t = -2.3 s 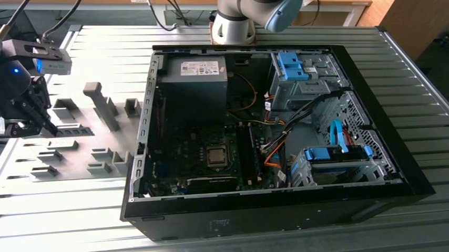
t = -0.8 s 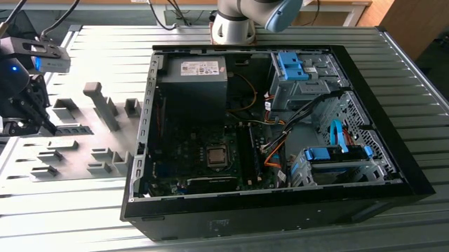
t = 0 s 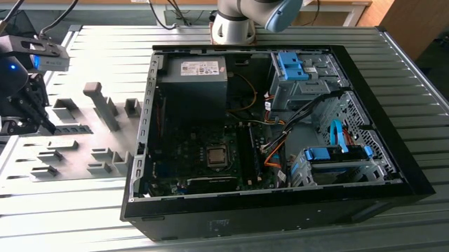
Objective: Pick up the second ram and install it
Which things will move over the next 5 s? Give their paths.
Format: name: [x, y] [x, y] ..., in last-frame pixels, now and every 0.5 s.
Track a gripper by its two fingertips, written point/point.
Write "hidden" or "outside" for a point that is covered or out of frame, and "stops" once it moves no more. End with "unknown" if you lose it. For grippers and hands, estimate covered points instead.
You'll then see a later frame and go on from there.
RAM stick: [55, 131] [54, 130] [52, 128] [51, 127] [50, 126] [48, 124] [47, 123] [46, 122] [44, 120] [43, 119] [42, 117]
gripper: [51, 132]/[50, 134] [50, 131]/[49, 133] [48, 129]/[48, 131] [47, 128]/[46, 129] [45, 126]/[44, 128] [44, 125]/[43, 126] [43, 124]/[42, 125] [42, 123]/[41, 124] [41, 121]/[40, 123] stops

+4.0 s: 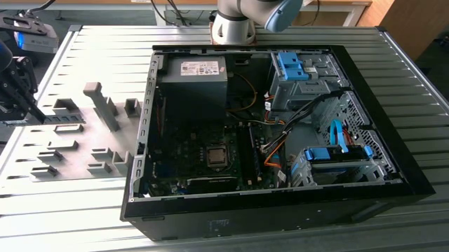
RAM stick: [44, 120] [43, 119] [42, 117] [40, 115] [39, 114] [37, 112] [36, 110] [34, 109] [33, 107] [31, 106] [29, 104]
gripper: [41, 121]/[40, 123] [40, 120]/[39, 122] [38, 119]/[38, 120] [37, 117]/[36, 119] [35, 115]/[34, 117] [34, 113]/[33, 115] [32, 112]/[31, 113] [31, 110]/[30, 112] [29, 109]/[29, 111] [28, 107]/[27, 109] [27, 106]/[26, 108]

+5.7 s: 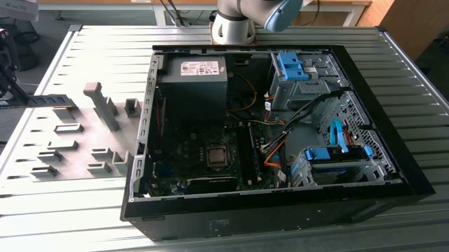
RAM stick: [27, 102] [26, 100] [24, 98] [22, 97] [21, 95] [19, 93] [18, 91] stops
gripper: [25, 104]/[24, 106] [24, 102]/[23, 104] [22, 101]/[21, 102] [21, 99]/[20, 101] [19, 97]/[18, 98] [17, 95]/[16, 96] stops

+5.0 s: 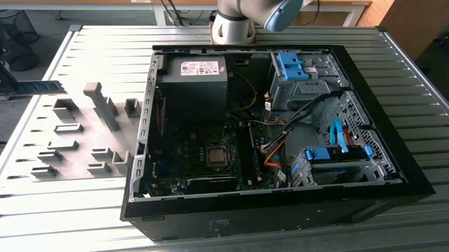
RAM stick: [16, 88] [14, 85] [11, 82] [7, 78] [4, 74] [2, 71] [3, 71] [3, 71] [5, 71] stops
gripper: [16, 91]/[15, 93] [14, 88]/[13, 90] [10, 84]/[8, 86] [6, 80]/[4, 82] [2, 76]/[1, 78] [2, 76]/[1, 78] [3, 76]/[1, 77] [4, 76]/[3, 77] [5, 76]/[4, 77] stops

